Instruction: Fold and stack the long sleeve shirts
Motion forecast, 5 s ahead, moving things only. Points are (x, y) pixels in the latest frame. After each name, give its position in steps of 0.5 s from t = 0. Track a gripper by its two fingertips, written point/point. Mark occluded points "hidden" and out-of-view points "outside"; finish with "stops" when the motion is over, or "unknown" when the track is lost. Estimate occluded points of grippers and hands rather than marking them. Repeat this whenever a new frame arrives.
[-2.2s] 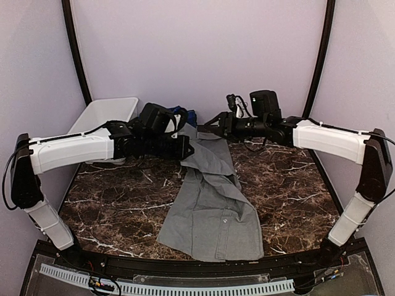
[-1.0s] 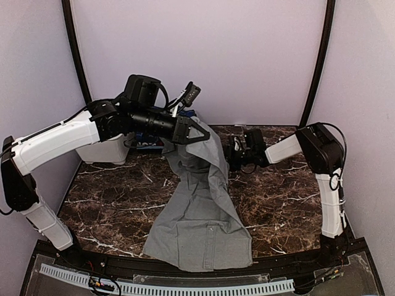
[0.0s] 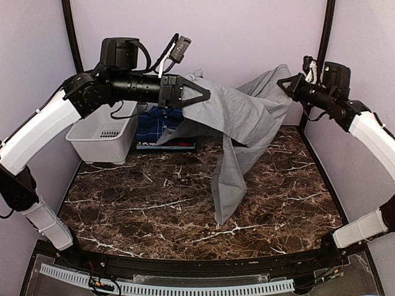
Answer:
grey long sleeve shirt: (235, 126) (244, 116) (229, 184) (229, 195) (229, 196) (229, 196) (229, 196) (229, 201) (231, 203) stops
robot's left gripper: (209, 95)/(209, 95) (160, 51)/(160, 51) (165, 147)/(165, 147) (162, 150)/(162, 150) (152, 150)/(165, 147) (186, 182)/(200, 183) (184, 211)/(197, 215) (177, 219)/(192, 223) (175, 225)/(191, 228) (145, 189)/(162, 188) (118, 198)/(133, 194)
robot's right gripper: (277, 82)/(277, 83) (302, 40)/(302, 40) (249, 144)/(262, 150) (255, 153)/(267, 158) (272, 163)/(284, 168) (277, 157)/(289, 162) (277, 155)/(290, 160) (273, 161)/(285, 167) (280, 160)/(292, 166) (260, 150)/(275, 154) (241, 152)/(257, 153)

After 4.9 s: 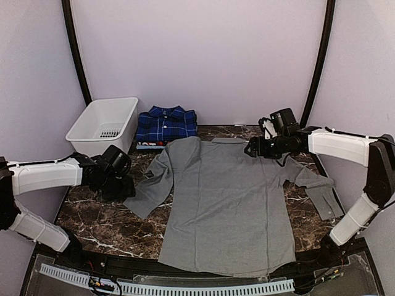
robot's left gripper: (120, 195)/(135, 192) (122, 202)/(134, 198) (129, 201)/(129, 201) (131, 192)/(135, 191) (143, 208)/(157, 210) (150, 214)/(154, 215) (165, 196)/(166, 196) (181, 174)/(181, 174) (188, 168)/(188, 168) (188, 168)/(188, 167) (171, 174)/(179, 168)
robot's right gripper: (245, 151)/(260, 153) (230, 157)/(246, 156) (221, 162)/(238, 159) (214, 166)/(231, 163) (213, 167)/(230, 163) (211, 165)/(229, 161) (203, 164)/(219, 162) (197, 178)/(210, 174) (185, 181)/(198, 174) (188, 174)/(188, 173) (203, 160)/(203, 160)

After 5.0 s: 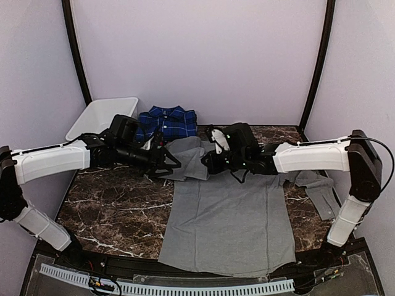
grey long sleeve shirt: (237, 204) (237, 204) (237, 203) (237, 203) (237, 203) (236, 201) (235, 197) (239, 198) (245, 198) (249, 199) (249, 200)
robot's left gripper: (173, 172)/(181, 166) (154, 235)/(163, 234) (158, 254)/(166, 255) (160, 251)/(167, 252) (159, 256)/(165, 257) (153, 256)/(153, 256) (155, 250)/(156, 250) (178, 247)/(178, 248) (205, 254)/(206, 255) (211, 260)/(212, 261) (213, 231)/(222, 235)
robot's right gripper: (202, 161)/(202, 161) (204, 152)/(204, 152) (207, 145)/(207, 145) (209, 143)/(209, 143) (210, 143)/(210, 143) (211, 136)/(211, 136) (228, 110)/(229, 110) (256, 92)/(256, 92) (266, 98)/(266, 98) (268, 107)/(268, 107) (271, 113)/(271, 113)

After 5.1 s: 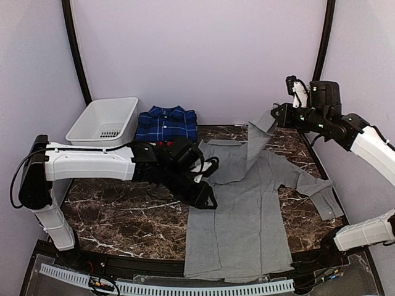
robot's left gripper: (208, 206)/(216, 208) (206, 167)/(209, 166) (207, 170)/(210, 170) (213, 165)/(216, 165) (210, 161)/(214, 160) (208, 155)/(214, 153) (197, 146)/(204, 144) (185, 162)/(194, 160) (176, 198)/(185, 197) (175, 214)/(184, 214) (182, 220)/(183, 220)
robot's right gripper: (272, 112)/(272, 112) (276, 112)/(276, 112) (282, 111)/(282, 111) (271, 116)/(271, 116) (229, 154)/(229, 154) (215, 179)/(215, 179) (205, 195)/(205, 195) (197, 197)/(206, 192) (214, 195)/(224, 193) (231, 176)/(241, 177) (235, 177)/(245, 178)

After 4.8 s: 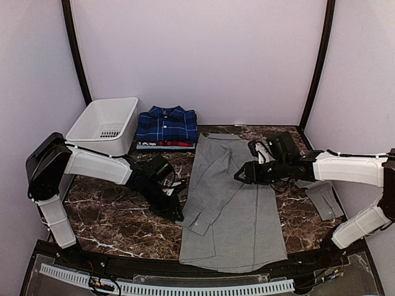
robot's left gripper: (179, 220)/(183, 220) (190, 216)/(190, 215) (204, 213)/(204, 213) (193, 229)/(193, 229) (191, 237)/(191, 237) (190, 238)/(193, 236) (184, 220)/(195, 219) (202, 161)/(211, 160) (208, 145)/(216, 146) (212, 149)/(214, 149) (211, 143)/(213, 143)
robot's right gripper: (235, 177)/(245, 178) (237, 180)/(247, 180) (238, 184)/(248, 185) (237, 184)/(247, 185) (237, 184)/(246, 185) (227, 173)/(234, 174) (220, 171)/(226, 172) (222, 173)/(227, 173) (224, 175)/(229, 176) (225, 177)/(230, 178) (228, 181)/(233, 181)

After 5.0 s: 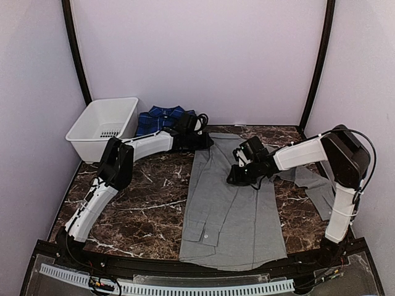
robot's left gripper: (210, 144)/(213, 143) (206, 141)/(216, 139) (205, 123)/(212, 122) (200, 174)/(205, 173) (199, 187)/(204, 186) (195, 188)/(200, 188) (196, 178)/(203, 177) stops
robot's right gripper: (228, 181)/(233, 181) (229, 178)/(234, 179) (223, 158)/(228, 159) (217, 163)/(221, 165) (222, 160)/(225, 162) (235, 149)/(240, 151) (269, 153)/(282, 160) (302, 166)/(316, 180) (316, 182)/(322, 190) (314, 182)/(317, 187) (298, 165)/(298, 165)

